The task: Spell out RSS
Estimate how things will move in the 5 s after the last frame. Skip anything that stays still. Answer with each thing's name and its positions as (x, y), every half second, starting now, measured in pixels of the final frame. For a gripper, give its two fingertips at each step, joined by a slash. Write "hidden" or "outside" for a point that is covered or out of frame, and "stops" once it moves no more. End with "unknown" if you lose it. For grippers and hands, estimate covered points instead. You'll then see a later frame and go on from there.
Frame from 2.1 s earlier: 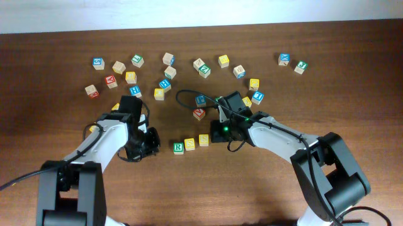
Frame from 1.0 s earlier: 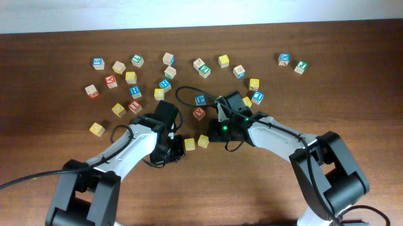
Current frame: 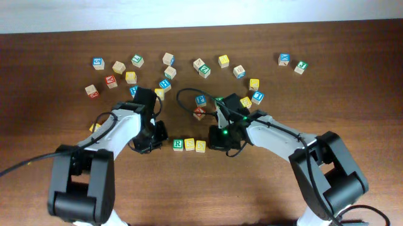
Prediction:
left gripper: (156, 144)/(159, 143) (168, 147)/(171, 146) (149, 144)/(152, 142) (125, 149)/(128, 147) (125, 149)/(128, 147) (149, 149)/(152, 148) (167, 148)/(170, 146) (166, 148)/(170, 147) (156, 148)/(159, 147) (142, 145)/(146, 143) (146, 136)/(149, 135)
right gripper: (211, 145)/(211, 142) (207, 144)/(207, 141) (204, 155)/(204, 152) (198, 151)/(198, 148) (196, 150)/(196, 147) (203, 150)/(203, 146) (203, 144)/(203, 141) (201, 144)/(201, 141) (204, 144)/(204, 141) (215, 146)/(215, 142) (228, 151)/(228, 147)

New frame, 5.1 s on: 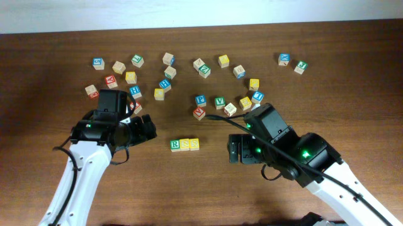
left gripper: (147, 134)/(150, 133) (147, 134)/(150, 133) (147, 134)/(150, 133) (147, 134)/(150, 133) (147, 134)/(150, 133) (147, 135)/(150, 133) (144, 136)/(150, 135) (129, 136)/(150, 138) (115, 135)/(151, 140) (105, 138)/(147, 140) (99, 142)/(139, 139)
right gripper: (231, 153)/(231, 148) (255, 133)/(276, 127) (277, 129)/(312, 124) (279, 134)/(317, 128) stops

